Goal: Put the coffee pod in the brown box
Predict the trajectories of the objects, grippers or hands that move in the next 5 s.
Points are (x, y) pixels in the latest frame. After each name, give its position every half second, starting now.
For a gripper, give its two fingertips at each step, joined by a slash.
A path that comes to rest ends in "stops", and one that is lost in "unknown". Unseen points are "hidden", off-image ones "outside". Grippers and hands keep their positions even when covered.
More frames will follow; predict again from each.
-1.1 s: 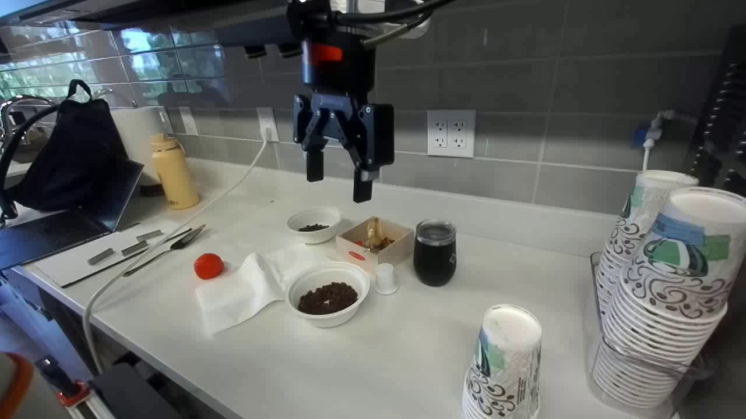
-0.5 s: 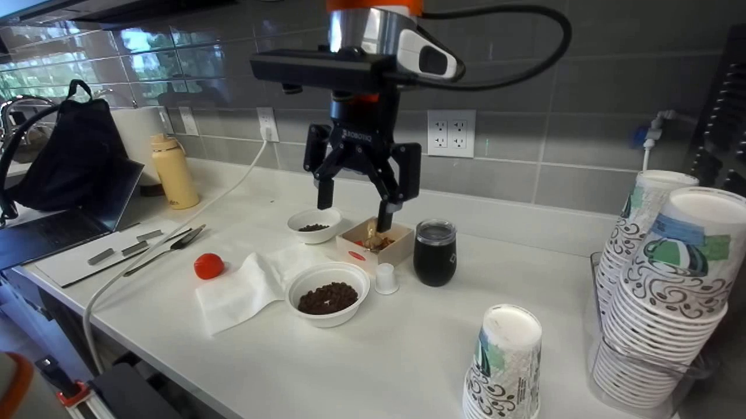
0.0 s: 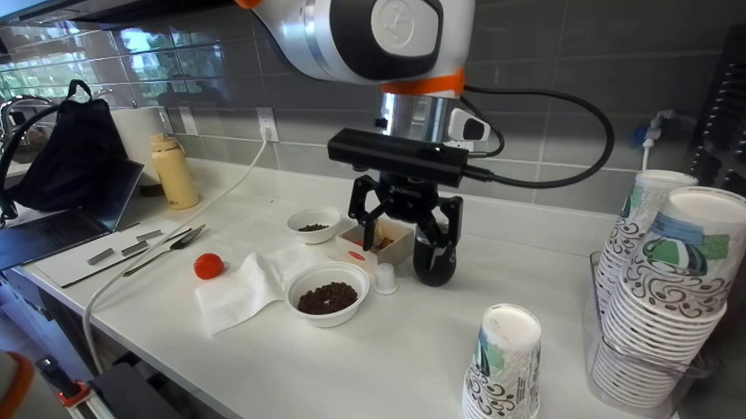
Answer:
white coffee pod: (386, 278) (386, 278) (386, 278) (386, 278) (386, 278) (386, 278) (394, 280) (400, 280) (399, 270) (394, 245) (387, 227)
gripper: (427, 268)/(370, 250) (425, 262)/(378, 249) (418, 270)/(376, 259) (416, 285)/(375, 273) (416, 282)/(376, 268) (414, 284)/(375, 270) (413, 285)/(385, 275) (410, 283)/(392, 278) (414, 277)/(396, 272) (406, 247)/(388, 243) (397, 225)/(380, 222)

